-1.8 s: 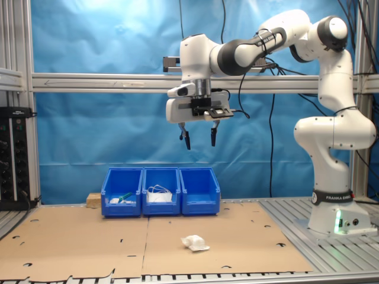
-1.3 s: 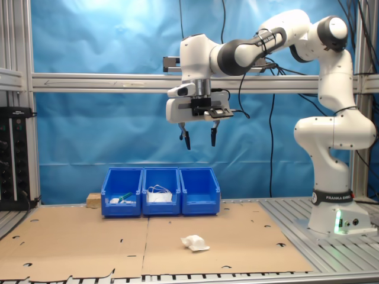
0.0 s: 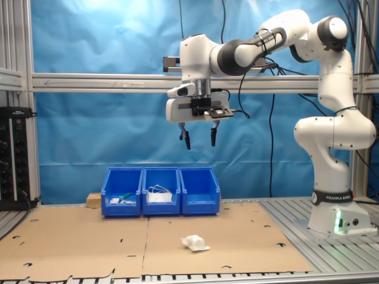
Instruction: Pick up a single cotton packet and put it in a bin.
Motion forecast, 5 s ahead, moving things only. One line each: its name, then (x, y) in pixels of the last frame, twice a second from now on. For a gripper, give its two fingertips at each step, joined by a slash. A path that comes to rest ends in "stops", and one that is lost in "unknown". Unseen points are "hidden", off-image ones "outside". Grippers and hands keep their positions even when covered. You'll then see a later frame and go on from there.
gripper: (189, 150)/(213, 147) (189, 150)/(213, 147) (189, 150)/(213, 147) (189, 150)/(213, 147) (189, 150)/(213, 147) (189, 150)/(213, 147) (189, 150)/(213, 147) (189, 155)/(213, 151) (191, 170)/(215, 165) (189, 183)/(212, 178) (187, 194)/(210, 189)

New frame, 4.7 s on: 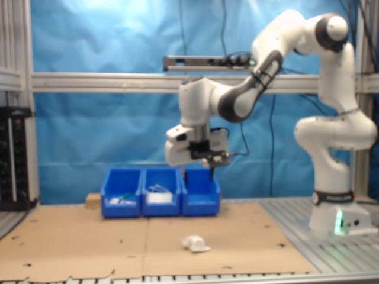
gripper: (188, 187)/(211, 182) (187, 197)/(210, 192) (186, 205)/(209, 201) (186, 216)/(210, 212) (181, 226)/(206, 222) (178, 234)/(203, 231) (181, 242)/(206, 239) (184, 244)/(208, 241) (184, 243)/(208, 241) (183, 243)/(207, 240) (185, 246)/(210, 243)

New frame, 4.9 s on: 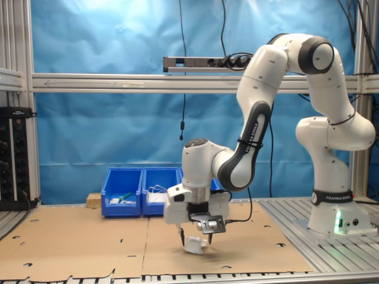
white cotton packet: (195, 245) (195, 245) (195, 245) (195, 245) (195, 245) (197, 245) (198, 244) (198, 244) (196, 238) (195, 221) (194, 200)
gripper: (184, 245)/(209, 243) (186, 248)/(211, 245) (186, 248)/(211, 245) (186, 248)/(211, 245) (186, 248)/(211, 245) (186, 248)/(211, 245) (193, 246)/(203, 245) (196, 246)/(200, 246) (194, 244)/(199, 243) (192, 227)/(197, 226) (192, 204)/(196, 204)

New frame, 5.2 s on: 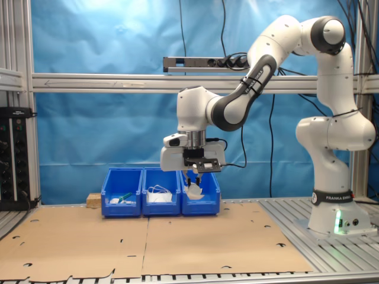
white cotton packet: (194, 191) (190, 173) (188, 157) (193, 151) (198, 149) (199, 149) (200, 149) (200, 149) (199, 158) (199, 180) (199, 197)
gripper: (191, 195)/(196, 194) (189, 178)/(193, 177) (186, 160)/(190, 160) (192, 153)/(196, 152) (197, 151)/(200, 151) (198, 151)/(202, 151) (198, 151)/(202, 151) (198, 151)/(202, 151) (196, 151)/(203, 151) (191, 152)/(208, 150) (190, 152)/(209, 150)

